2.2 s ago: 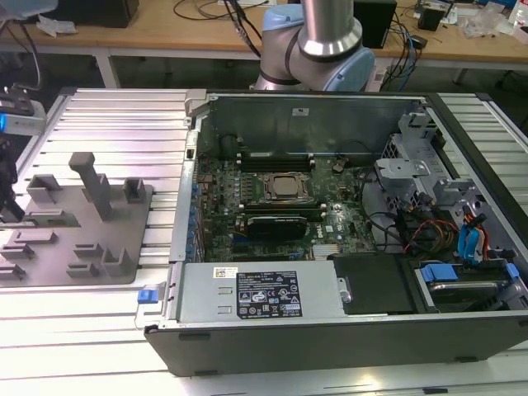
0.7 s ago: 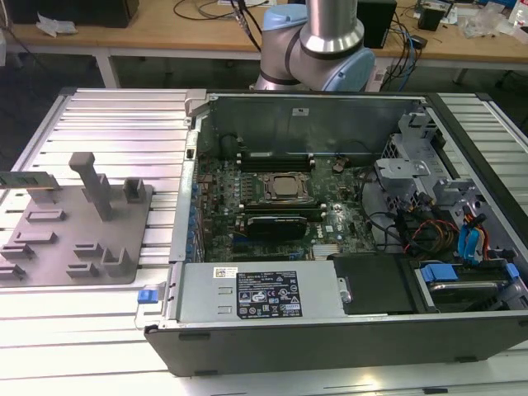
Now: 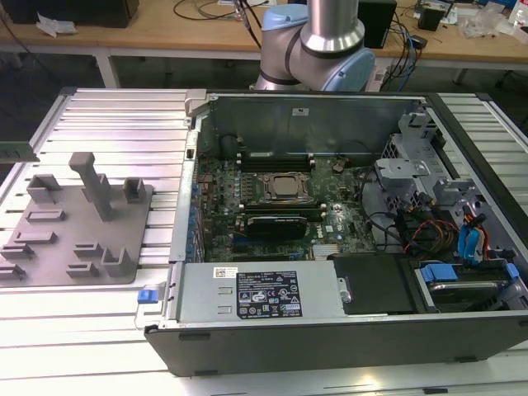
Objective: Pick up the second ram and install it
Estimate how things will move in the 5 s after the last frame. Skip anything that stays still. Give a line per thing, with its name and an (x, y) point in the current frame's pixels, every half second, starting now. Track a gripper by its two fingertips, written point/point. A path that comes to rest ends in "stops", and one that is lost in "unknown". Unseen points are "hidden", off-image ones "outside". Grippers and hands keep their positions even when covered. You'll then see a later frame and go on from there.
green RAM stick: (10, 152) (7, 130) (7, 121) (11, 121) (15, 123) (30, 123) (51, 124) (76, 124) (101, 124) (134, 125) (166, 126)
gripper: outside outside outside outside outside (1, 131)/(1, 131) (34, 131)/(34, 131) (58, 131)/(58, 131) (85, 131)/(85, 131) (111, 132)/(111, 132) (149, 133)/(149, 133)

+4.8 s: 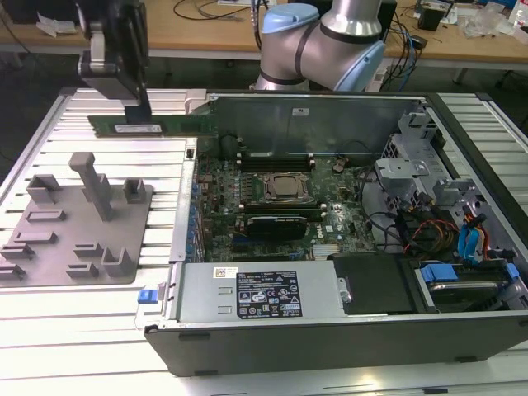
green RAM stick: (153, 125) (185, 127) (216, 128) (241, 133) (263, 138) (285, 142) (290, 147) (294, 152) (295, 156) (295, 160) (294, 165)
gripper: (136, 133)/(136, 133) (171, 134)/(171, 134) (203, 135)/(203, 135) (226, 140)/(226, 140) (245, 144)/(245, 144) (265, 148)/(265, 148) (280, 152)/(280, 152) (283, 159)/(283, 159) (284, 163)/(284, 163) (284, 167)/(284, 167) (282, 171)/(282, 171)

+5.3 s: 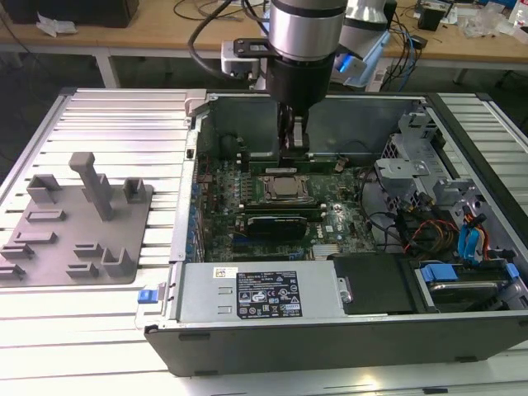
green RAM stick: (293, 168) (289, 172) (287, 176) (285, 178) (285, 178) (285, 179) (285, 181) (284, 185) (283, 189) (283, 193) (284, 195)
gripper: (281, 175)/(281, 175) (280, 179)/(280, 179) (275, 183)/(275, 183) (274, 185)/(274, 185) (274, 185)/(274, 185) (274, 185)/(274, 185) (274, 186)/(274, 186) (273, 191)/(273, 191) (273, 196)/(273, 196) (272, 200)/(272, 200) (273, 203)/(273, 203)

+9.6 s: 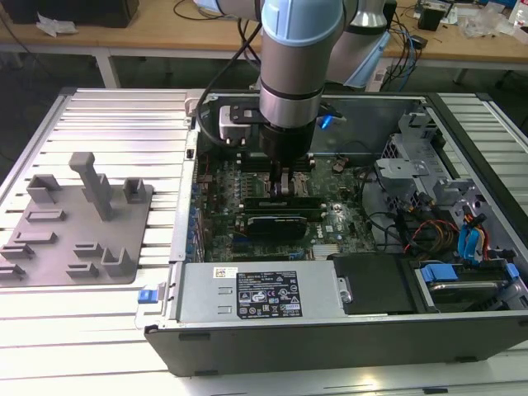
gripper: (272, 210)/(272, 210) (272, 211)/(272, 211) (272, 212)/(272, 212) (272, 212)/(272, 212) (272, 212)/(272, 212) (272, 211)/(272, 214) (272, 204)/(273, 207) (275, 199)/(275, 203) (283, 199)/(284, 203) stops

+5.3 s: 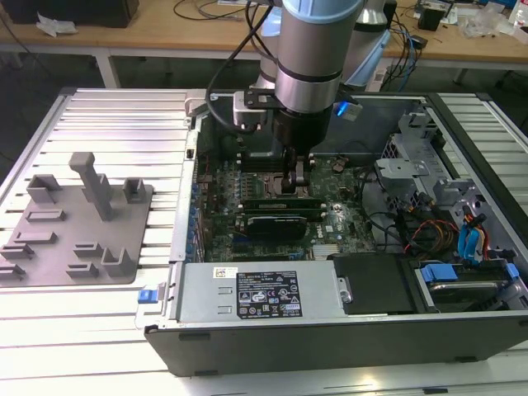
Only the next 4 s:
gripper: (284, 201)/(284, 201) (284, 201)/(284, 201) (290, 201)/(290, 201) (313, 201)/(313, 201) (315, 204)/(315, 204) (314, 207)/(314, 207) stops

